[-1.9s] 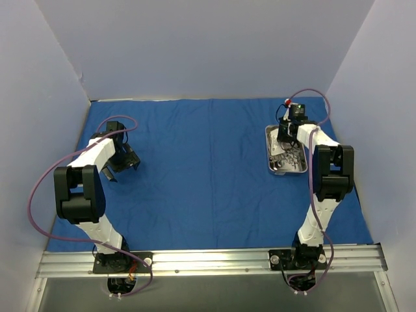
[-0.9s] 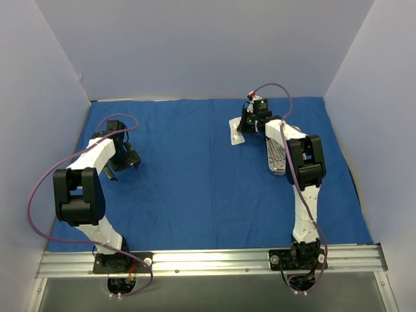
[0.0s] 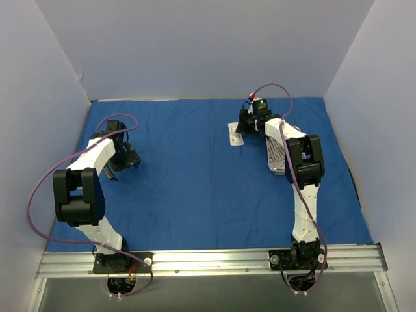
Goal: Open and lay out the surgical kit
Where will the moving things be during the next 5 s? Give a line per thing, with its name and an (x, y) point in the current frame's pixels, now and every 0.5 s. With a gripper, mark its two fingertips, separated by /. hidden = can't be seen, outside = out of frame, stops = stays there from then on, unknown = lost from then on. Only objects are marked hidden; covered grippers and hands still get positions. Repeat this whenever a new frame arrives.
small clear plastic bag: hidden (289, 141) (289, 141) (289, 141) (287, 139) (242, 122) (225, 130) (217, 135) stops
robot's right gripper: (238, 131)/(245, 132) (284, 122)/(292, 124) (290, 136)/(296, 138) (289, 142)/(291, 143) (289, 140)/(289, 140) (250, 122)/(250, 122) (222, 132)/(222, 132) (216, 135)/(223, 137) (215, 129)/(217, 129) (214, 132)/(216, 132) (212, 136)/(215, 136)

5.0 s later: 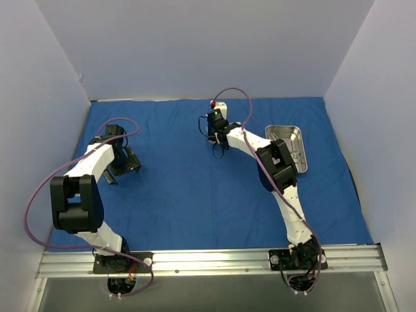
robot's left gripper: (118, 184)/(137, 172) (118, 184)/(137, 172) (117, 180)/(136, 168) (115, 174)/(135, 163) (116, 173)/(137, 164) (118, 173)/(138, 163) (118, 173)/(138, 163) (121, 173)/(141, 163) (122, 173)/(143, 164) stops
robot's right gripper: (212, 136)/(215, 136) (209, 134)/(212, 134) (217, 119)/(224, 119) (274, 139)/(278, 140) (272, 148)/(274, 148) (272, 147)/(274, 147) (274, 146)/(274, 146) (276, 139)/(276, 139) stops

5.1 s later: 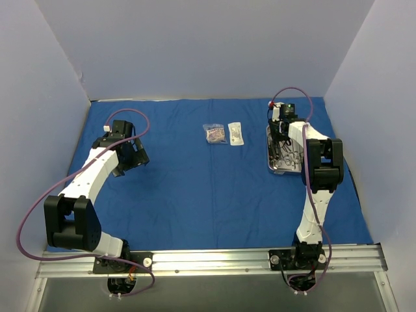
steel tweezers: (272, 147) (272, 147) (272, 147) (272, 146) (274, 139) (275, 138) (260, 137) (241, 136) (237, 138) hidden hidden
robot's left gripper: (125, 174)/(145, 164) (125, 174)/(146, 164) (126, 174)/(146, 164) (126, 174)/(146, 165) (126, 174)/(147, 165) (129, 174)/(149, 165) (163, 163)/(184, 157) (215, 160)/(236, 163) (225, 157)/(239, 159) (232, 155)/(239, 156) (233, 156)/(233, 156)
robot's right gripper: (273, 140)/(275, 140) (273, 138)/(274, 137) (272, 136)/(274, 136) (272, 136)/(272, 136) (274, 131)/(274, 131) (273, 134)/(273, 134) (245, 119)/(245, 119) (234, 129)/(234, 129) (238, 131)/(238, 131) (238, 132)/(238, 132) (234, 132)/(239, 134)

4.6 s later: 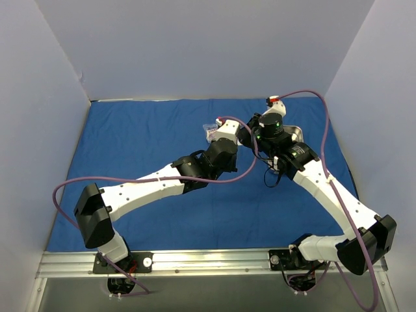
steel tweezers: hidden hidden (215, 129) (216, 126) (217, 127) (218, 128) (228, 149) (232, 164) (236, 167) (240, 167) (240, 167)
robot's left gripper: (234, 155)/(237, 156) (230, 156)/(230, 156) (217, 144)/(217, 144) (220, 143)/(220, 143) (221, 142)/(221, 142) (213, 145)/(221, 146) (170, 156)/(191, 152) (146, 165)/(169, 160) (139, 169)/(161, 163) stops
robot's right gripper: (238, 132)/(238, 132) (232, 131)/(239, 133) (226, 123)/(231, 121) (218, 128)/(220, 126) (213, 128)/(214, 128) (215, 128)/(215, 128) (225, 147)/(225, 147) (231, 165)/(231, 165) (234, 171)/(234, 171) (240, 168)/(240, 168) (238, 168)/(241, 168)

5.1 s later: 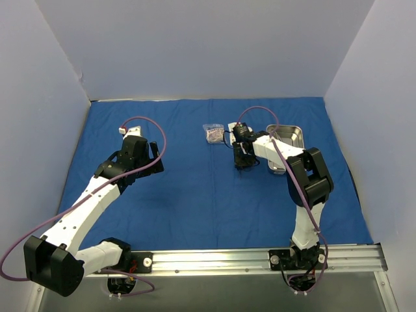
steel tweezers: hidden hidden (274, 146) (274, 146) (274, 146) (274, 146) (260, 152) (245, 159) (230, 166) stops
robot's right gripper: (238, 168)/(241, 168) (259, 135)/(265, 136) (279, 133)/(282, 134) (277, 136)/(280, 136) (277, 136)/(277, 136) (278, 136)/(278, 136) (272, 125)/(272, 125) (229, 155)/(229, 155) (229, 160)/(229, 160) (230, 162)/(230, 162) (230, 163)/(233, 163)

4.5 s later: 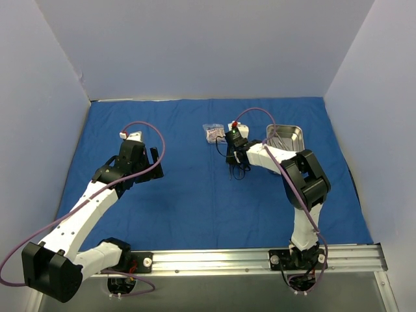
steel tweezers: hidden hidden (270, 149) (270, 149) (270, 149) (270, 149) (272, 143) (258, 145) (227, 161) (217, 167) (218, 167)
robot's right gripper: (230, 162)/(230, 162) (230, 163)/(233, 163) (239, 137)/(242, 137) (276, 135)/(277, 135) (271, 144)/(272, 144) (273, 143)/(273, 143) (275, 139)/(275, 139) (247, 137)/(247, 137) (215, 161)/(215, 161) (217, 164)/(217, 164) (217, 166)/(219, 166)

